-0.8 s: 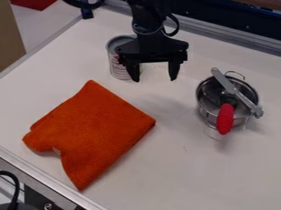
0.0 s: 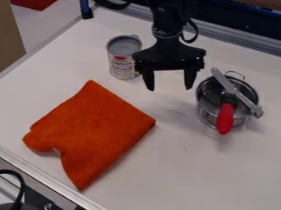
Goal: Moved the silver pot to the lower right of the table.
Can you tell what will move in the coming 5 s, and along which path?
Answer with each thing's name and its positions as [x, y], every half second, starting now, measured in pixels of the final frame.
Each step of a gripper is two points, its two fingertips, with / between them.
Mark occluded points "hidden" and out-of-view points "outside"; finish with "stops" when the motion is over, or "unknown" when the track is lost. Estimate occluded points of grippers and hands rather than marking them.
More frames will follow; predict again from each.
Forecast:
silver pot: [227, 102] [227, 102] [227, 102] [227, 103] [227, 103] [225, 103] [217, 112] [204, 130] [194, 146] [190, 161] [188, 164]
grey toy knife: [237, 93] [237, 93] [238, 93] [238, 93] [238, 93] [236, 93] [228, 104] [215, 121] [206, 138] [202, 154] [200, 156]
red-handled spoon: [227, 112] [228, 113] [228, 113] [229, 113] [229, 113] [226, 114] [212, 124] [197, 142] [185, 161] [180, 180] [182, 183]
black robot gripper: [151, 91]/[188, 89] [182, 106]/[223, 105] [184, 109]/[222, 108] [178, 109]/[214, 108] [180, 108]/[207, 107] [189, 109]/[201, 108] [181, 114]/[191, 114] [166, 129]/[175, 131] [155, 145]/[164, 147] [149, 161]/[159, 164] [145, 163]/[165, 166]

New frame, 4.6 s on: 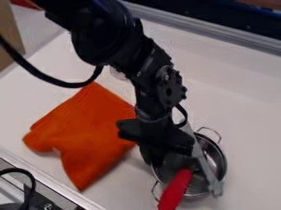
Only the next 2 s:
grey toy knife: [202, 157] [200, 156] [199, 154] stops
red-handled spoon: [179, 184] [183, 183] [187, 181] stops
black robot gripper: [148, 164]/[158, 167] [144, 162]/[167, 166] [139, 160]/[177, 166] [141, 140]/[184, 144] [145, 120]/[187, 123]

